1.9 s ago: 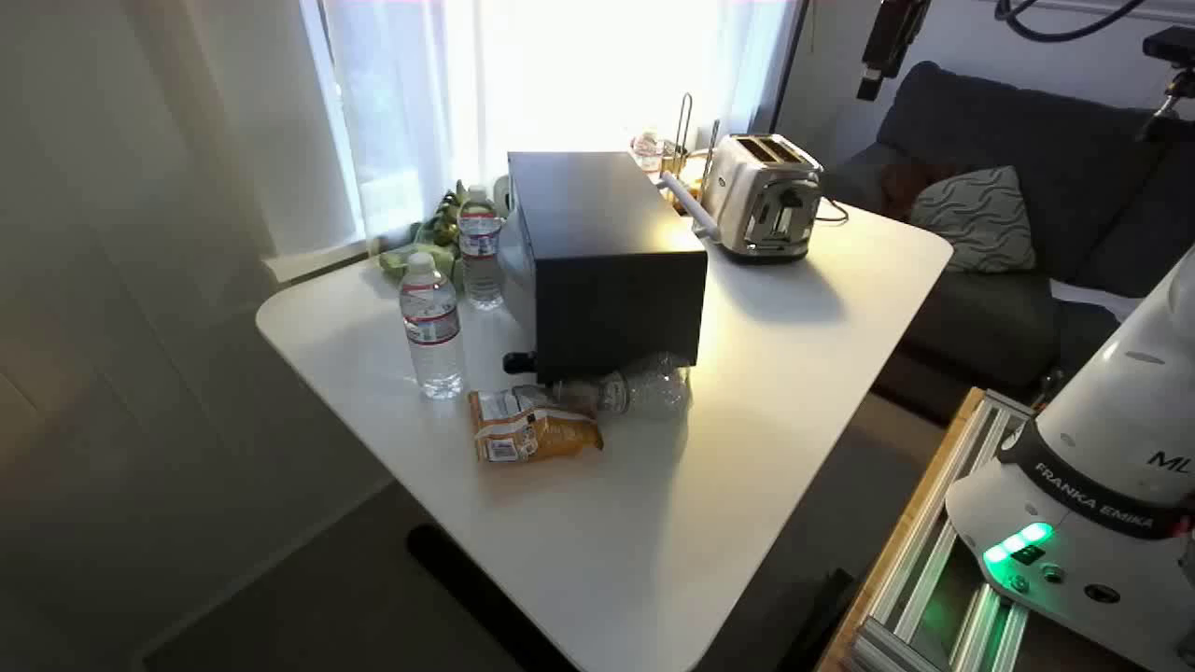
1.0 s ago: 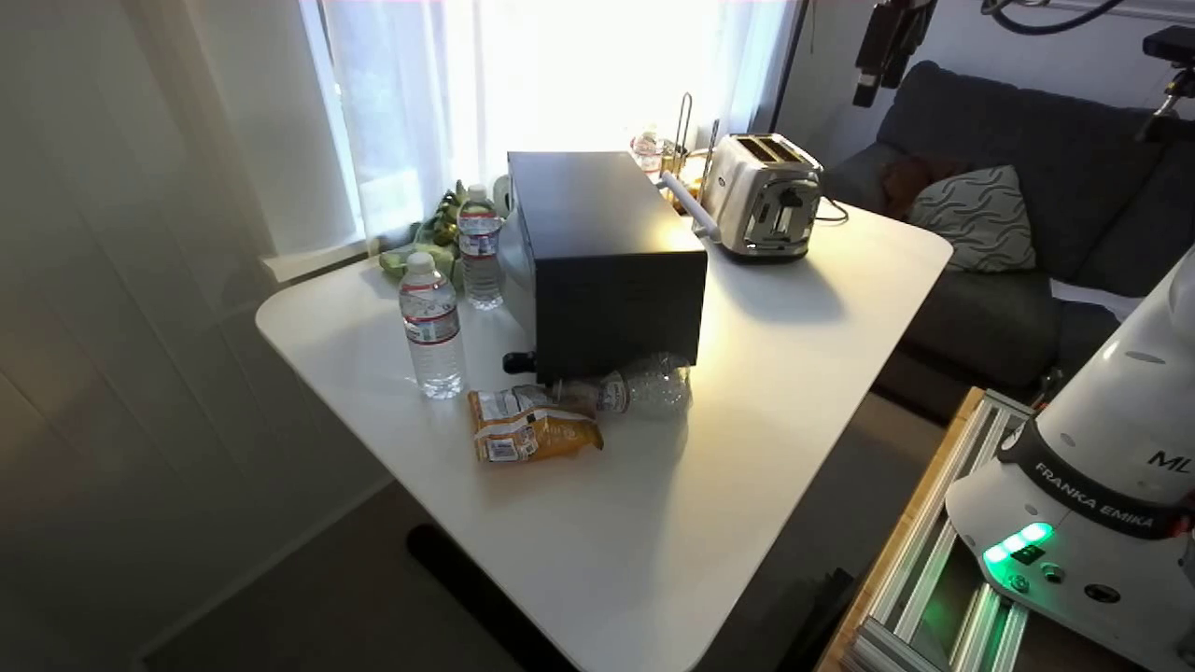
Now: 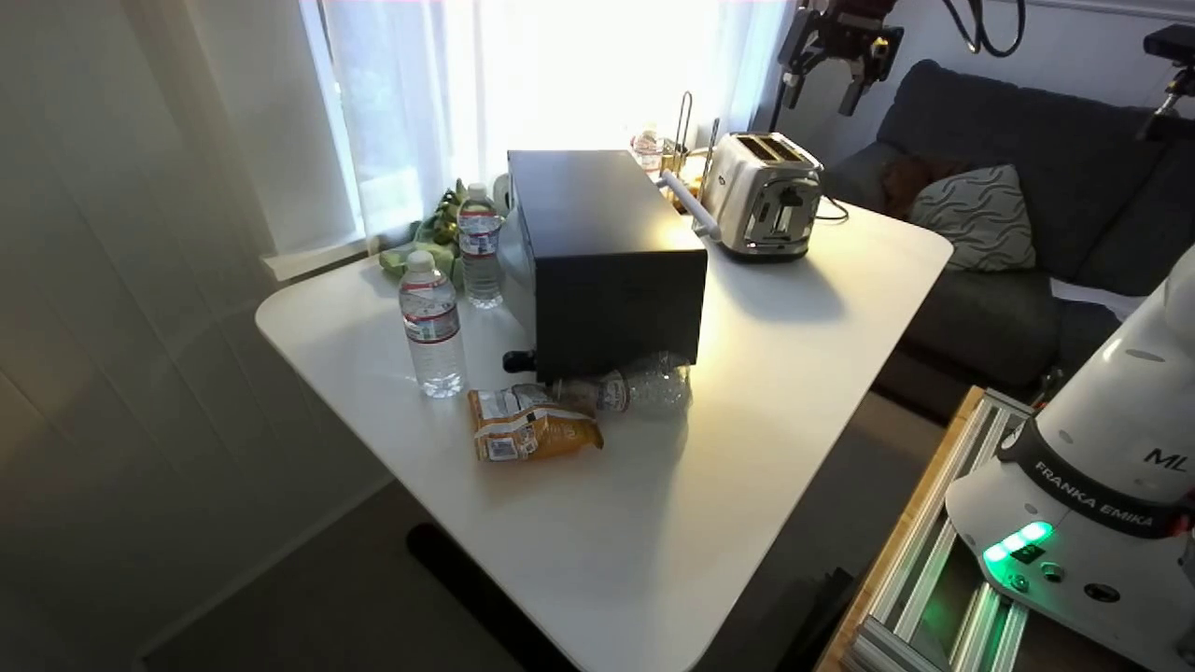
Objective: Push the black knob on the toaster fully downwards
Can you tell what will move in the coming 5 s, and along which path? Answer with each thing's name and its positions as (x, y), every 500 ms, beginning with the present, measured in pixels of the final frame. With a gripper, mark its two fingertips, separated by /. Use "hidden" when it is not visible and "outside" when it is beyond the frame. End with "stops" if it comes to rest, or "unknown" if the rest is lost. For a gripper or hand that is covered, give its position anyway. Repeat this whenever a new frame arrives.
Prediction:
black toaster lever knob: (792, 200) (792, 200) (792, 200) (792, 200) (791, 201) (790, 203) (788, 208) (786, 214) (786, 215) (784, 222) (780, 231)
gripper: (845, 115)/(792, 109) (824, 129)/(786, 124) (800, 154)/(791, 153) (788, 176)/(788, 176) (790, 192)/(789, 192) (790, 196)/(790, 196) (787, 210)/(787, 210) (785, 211)/(785, 211) (785, 211)/(784, 211) (781, 215)/(780, 215) (779, 226)/(778, 226)

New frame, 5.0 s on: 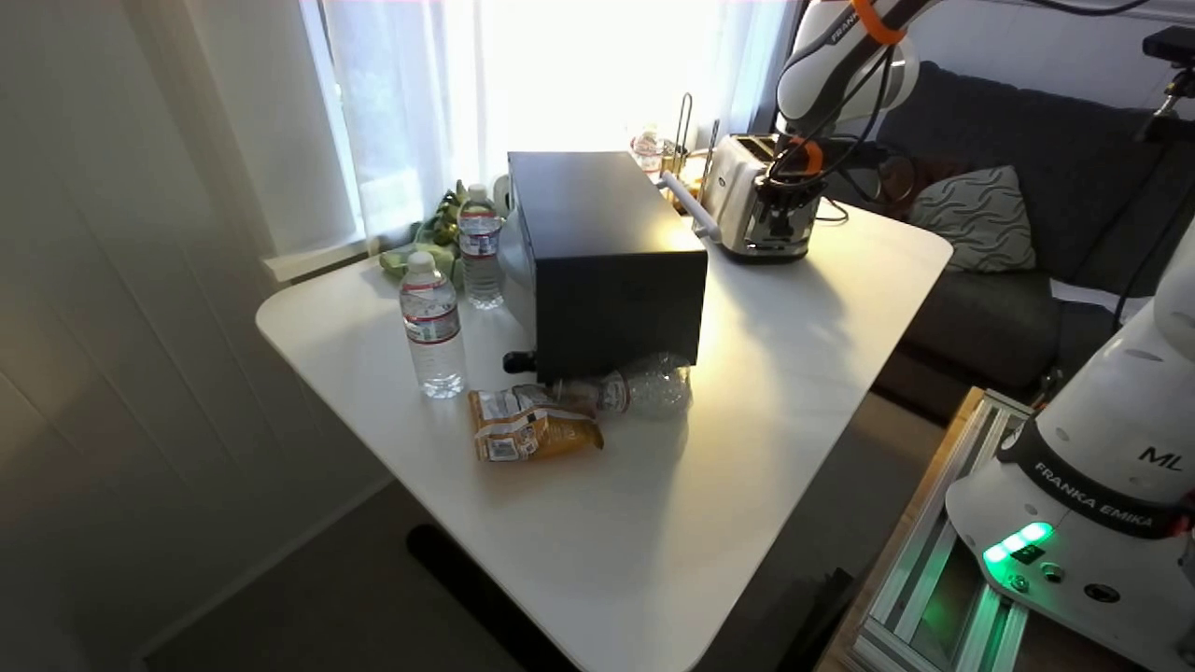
black toaster lever knob: (780, 231) (780, 233) (780, 233) (780, 233) (780, 233) (781, 232) (784, 225) (787, 214) (791, 203) stops
gripper: (779, 226)/(778, 226) (777, 230)/(777, 230) (777, 230)/(777, 230) (777, 230)/(777, 230) (777, 229)/(777, 229) (778, 228)/(777, 228) (782, 222)/(782, 222) (801, 214)/(801, 214) (823, 199)/(823, 199) (833, 162)/(824, 161) (847, 138)/(813, 136)

